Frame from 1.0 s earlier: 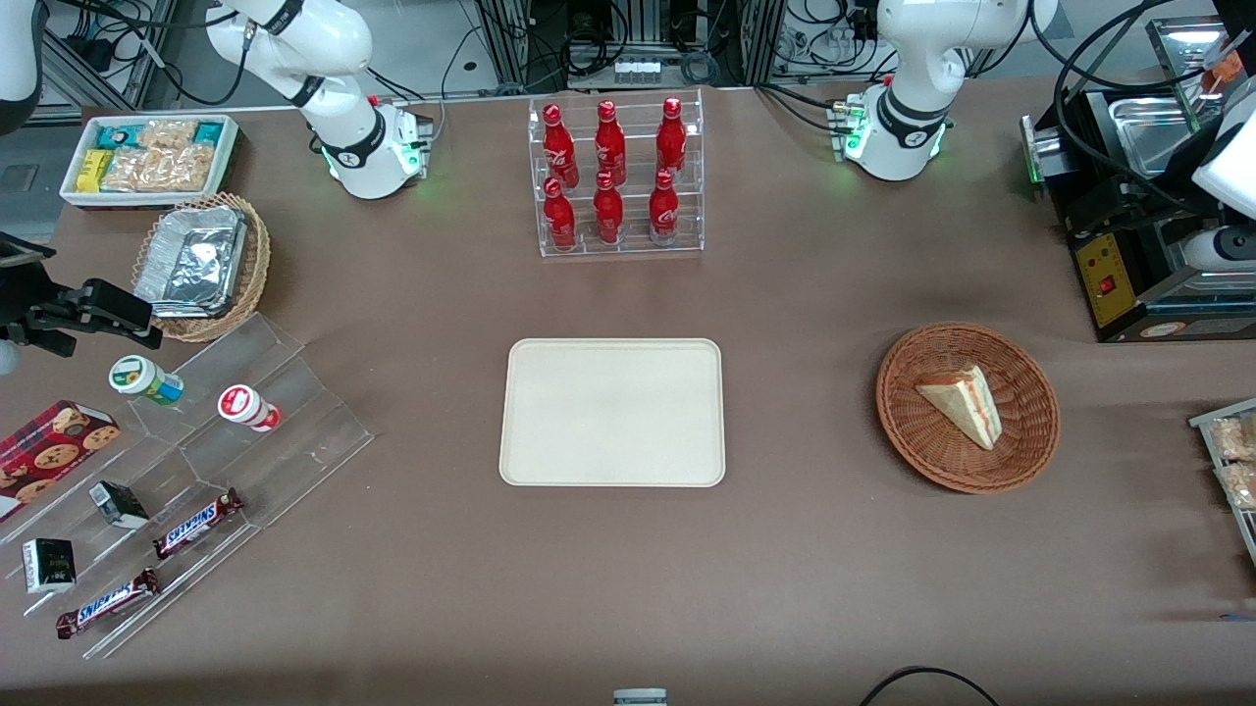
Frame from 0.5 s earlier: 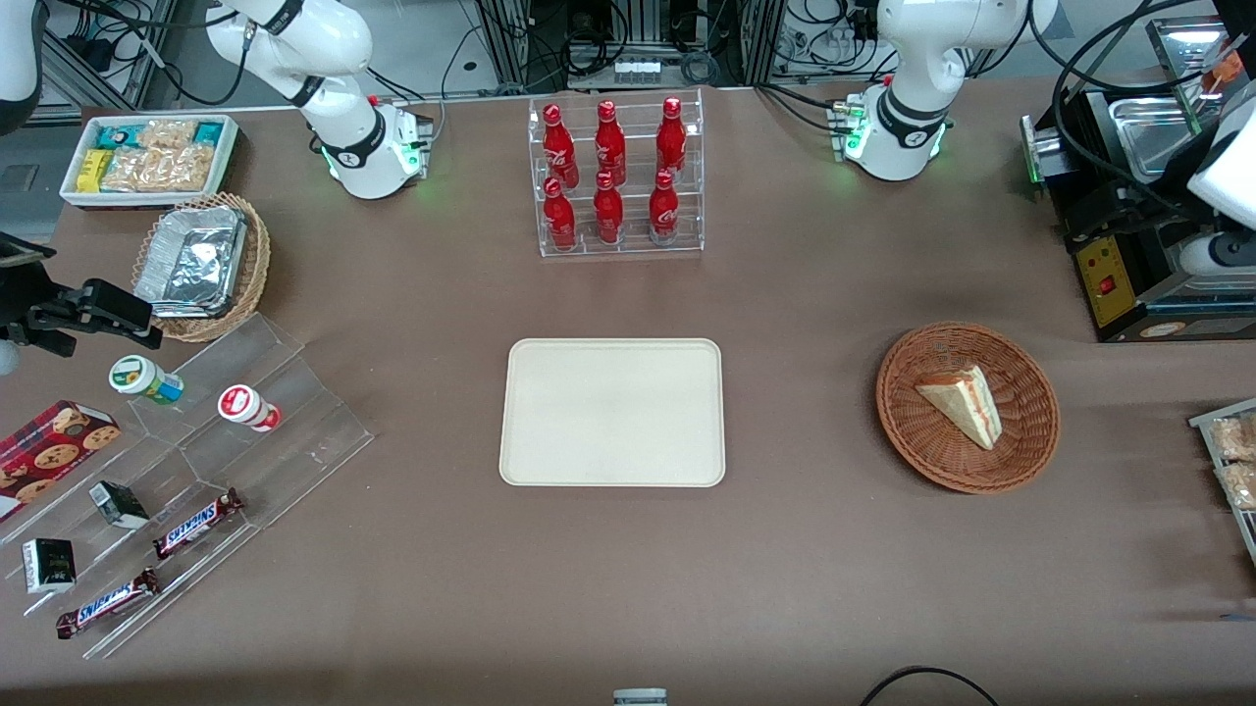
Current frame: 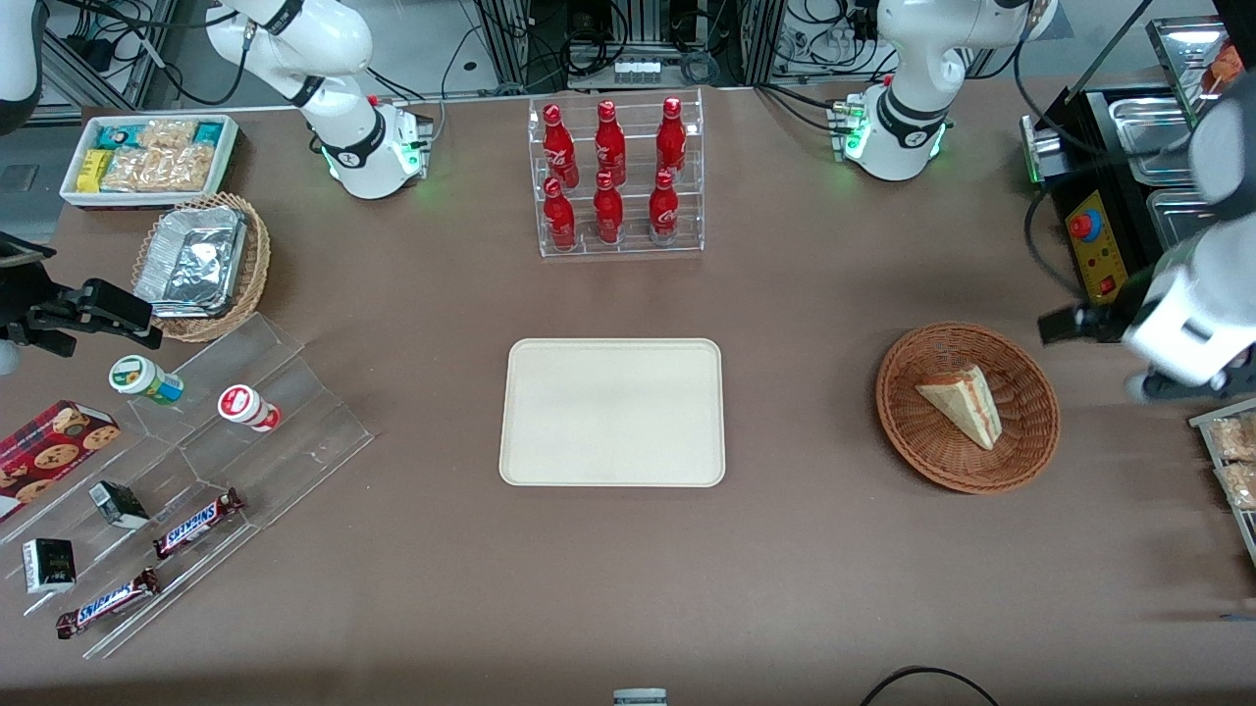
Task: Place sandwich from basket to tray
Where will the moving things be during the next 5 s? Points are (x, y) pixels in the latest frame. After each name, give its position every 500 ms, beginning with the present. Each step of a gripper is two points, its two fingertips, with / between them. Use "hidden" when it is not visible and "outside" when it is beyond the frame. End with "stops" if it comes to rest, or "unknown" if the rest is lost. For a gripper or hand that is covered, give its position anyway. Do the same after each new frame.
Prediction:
triangular sandwich: (964, 404) (964, 404) (964, 404) (964, 404) (964, 404) (962, 403) (945, 402) (829, 402) (723, 405) (688, 410) (675, 412)
gripper: (1048, 335)/(1127, 326) (1013, 401)/(1075, 383) (984, 413)/(1029, 382) (964, 414)/(999, 377) (946, 404)/(981, 369) (956, 397)/(971, 381) (946, 384)/(956, 376) (816, 367)/(825, 364) (711, 378)/(720, 376) (675, 388)/(684, 388) (670, 390)/(681, 389)

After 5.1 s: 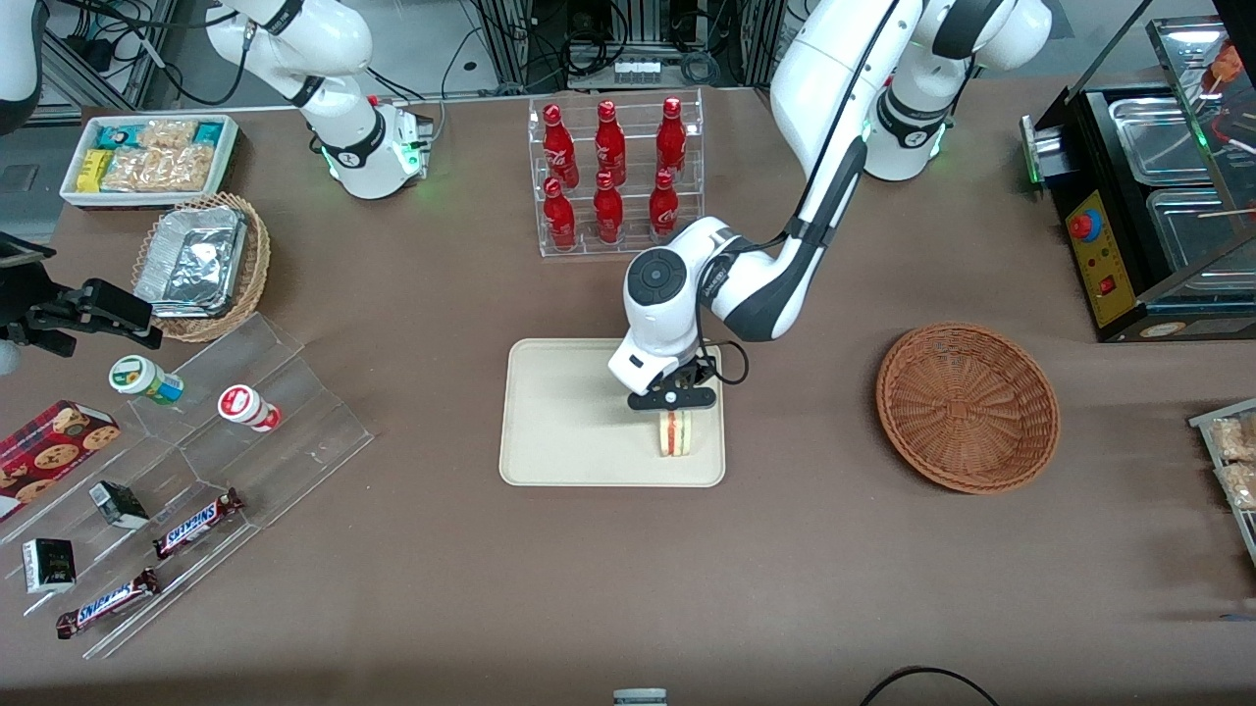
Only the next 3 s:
gripper: (670, 391)/(683, 390) (653, 393)/(703, 389) (722, 375)/(785, 359) (836, 356)/(905, 334) (960, 317)/(1034, 302) (1030, 251)/(1109, 239) (1049, 254)/(1125, 240)

